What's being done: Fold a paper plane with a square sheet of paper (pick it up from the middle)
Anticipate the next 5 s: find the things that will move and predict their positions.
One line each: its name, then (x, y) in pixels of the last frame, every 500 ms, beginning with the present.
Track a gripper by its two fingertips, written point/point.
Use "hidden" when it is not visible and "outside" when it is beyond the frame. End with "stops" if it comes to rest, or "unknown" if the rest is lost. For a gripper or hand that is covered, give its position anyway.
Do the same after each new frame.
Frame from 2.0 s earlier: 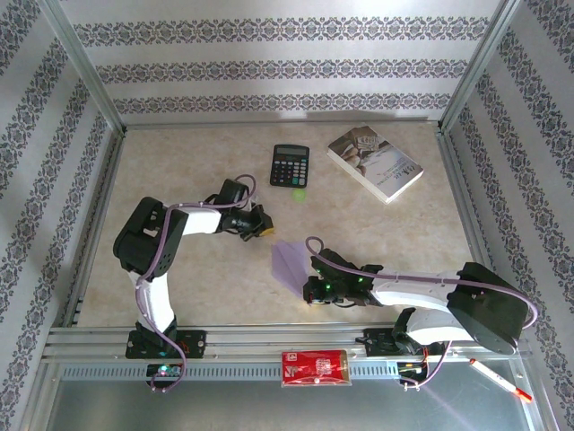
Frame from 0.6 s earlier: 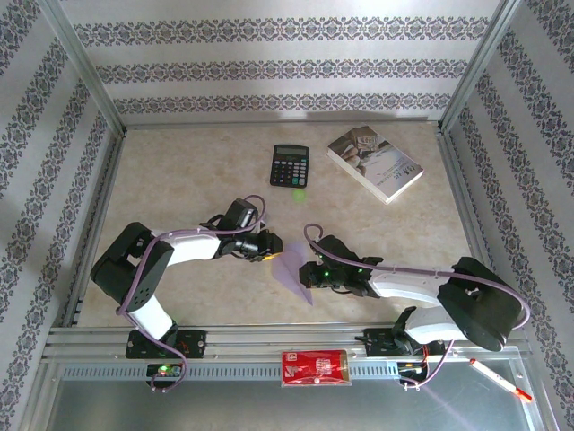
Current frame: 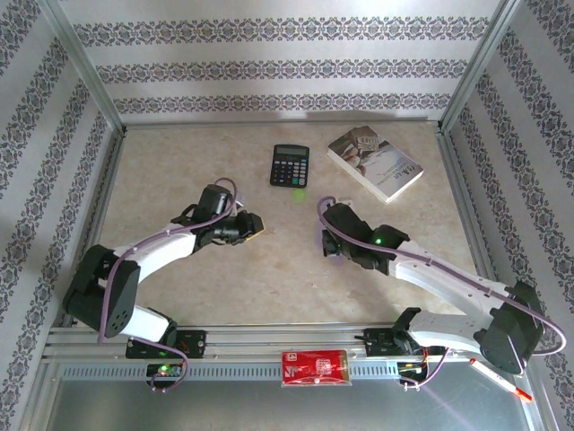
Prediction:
folded purple paper: (332, 242) (323, 233) (308, 247) (297, 257) (296, 249) (296, 243) (294, 244) (295, 244) (293, 258) stops
robot's left gripper: (260, 231)/(264, 228) (227, 220)/(233, 215) (214, 219)/(221, 213) (280, 263)/(284, 262) (293, 267)/(294, 267) (290, 261)/(290, 261) (287, 263)/(287, 263) (287, 263)/(287, 263) (278, 260)/(288, 265) (282, 272)/(295, 289) (288, 269)/(293, 277)
robot's right gripper: (332, 235)/(332, 235) (324, 245)/(324, 245) (279, 270)/(286, 264) (311, 252)/(326, 251) (318, 250)/(332, 250) (312, 248)/(327, 251) (311, 244)/(317, 247) (304, 239)/(305, 239) (305, 257)/(305, 257) stops

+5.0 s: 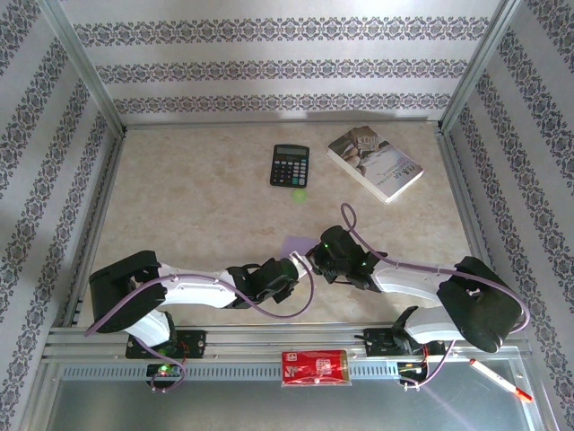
robot's left gripper: (288, 269)/(293, 277) (291, 272)/(291, 272) (300, 270)/(300, 270) (304, 275)/(304, 275) (302, 273)/(302, 273) (299, 270)/(299, 270) (295, 267)/(295, 267) (291, 266)/(291, 266) (288, 266)/(288, 266) (287, 267)/(289, 265) (269, 267)/(279, 263)
robot's right gripper: (306, 259)/(306, 259) (306, 257)/(309, 260) (337, 241)/(342, 248) (330, 241)/(339, 246) (324, 244)/(333, 248) (318, 239)/(328, 242) (307, 246)/(314, 247) (293, 245)/(297, 245) (287, 247)/(290, 248) stops

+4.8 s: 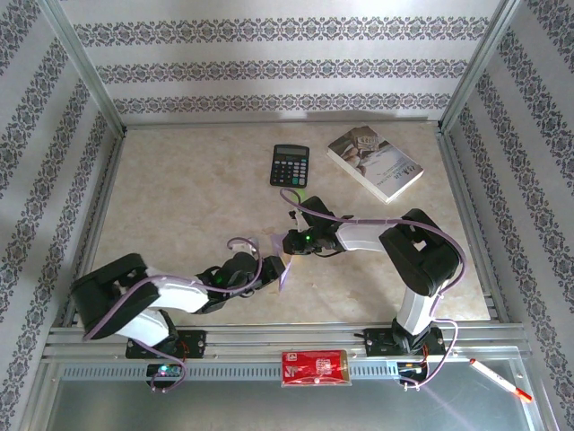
robot's left gripper: (278, 268)/(284, 264) (267, 267)/(281, 262) (273, 267)/(286, 264) (274, 267)/(282, 265) (276, 264)/(284, 263) (284, 268)/(289, 268) (285, 271)/(288, 271) (284, 269)/(289, 268) (290, 267)/(290, 267) stops
robot's right gripper: (285, 249)/(287, 249) (287, 248)/(289, 248) (287, 248)/(289, 248) (293, 250)/(296, 250) (295, 251)/(298, 252) (295, 251)/(298, 252) (295, 251)/(298, 252) (295, 251)/(298, 252) (295, 251)/(298, 251) (297, 236)/(305, 238) (289, 236)/(296, 236)

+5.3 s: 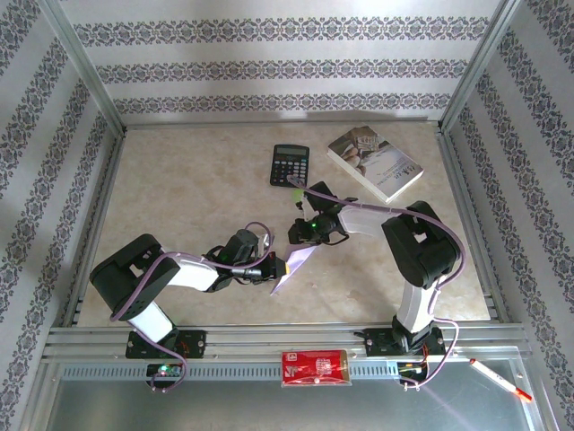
robot's right gripper: (292, 241)/(299, 242) (294, 242)/(300, 242) (294, 242)/(301, 242) (294, 242)/(301, 242) (292, 240)/(299, 240) (295, 243)/(302, 243) (295, 243)/(302, 243) (292, 233)/(301, 234) (290, 235)/(296, 235) (286, 254)/(289, 255) (285, 254)/(288, 254)

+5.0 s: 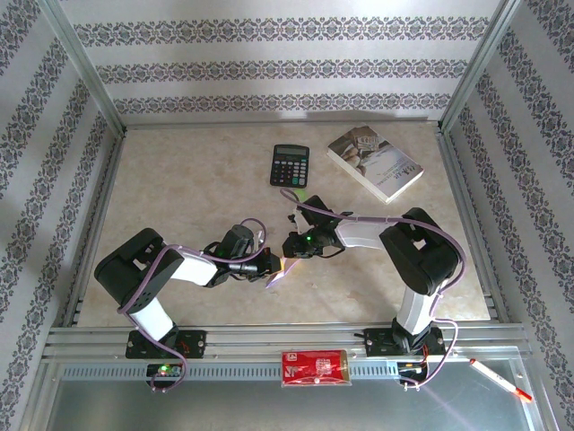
robot's left gripper: (283, 267)/(283, 267) (278, 268)/(282, 266) (277, 256)/(280, 256) (284, 269)/(284, 269) (282, 272)/(283, 272) (281, 276)/(281, 276) (275, 286)/(275, 286) (274, 285)/(274, 285) (283, 278)/(284, 278) stops

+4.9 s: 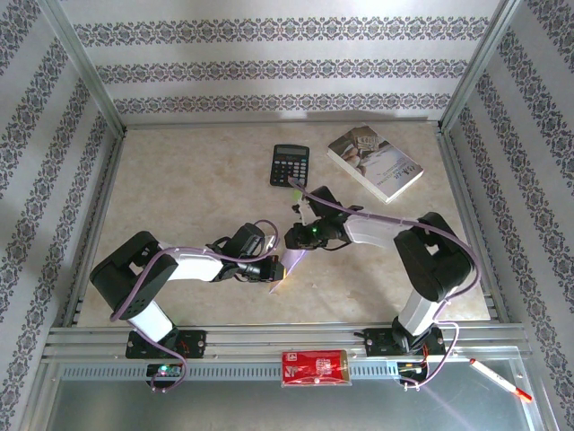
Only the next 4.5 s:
robot's left gripper: (284, 276)/(284, 276) (284, 276)/(284, 276) (284, 277)/(284, 277) (284, 277)/(284, 277) (284, 277)/(284, 277) (284, 277)/(284, 277) (283, 277)/(283, 277) (283, 277)/(283, 277) (282, 274)/(287, 274) (253, 252)/(262, 249)
robot's right gripper: (286, 246)/(290, 246) (284, 260)/(287, 260) (295, 251)/(298, 252) (308, 241)/(310, 242) (308, 237)/(311, 238) (288, 264)/(290, 265) (287, 264)/(288, 265) (298, 254)/(299, 255) (326, 226)/(329, 228) (290, 258)/(312, 261)

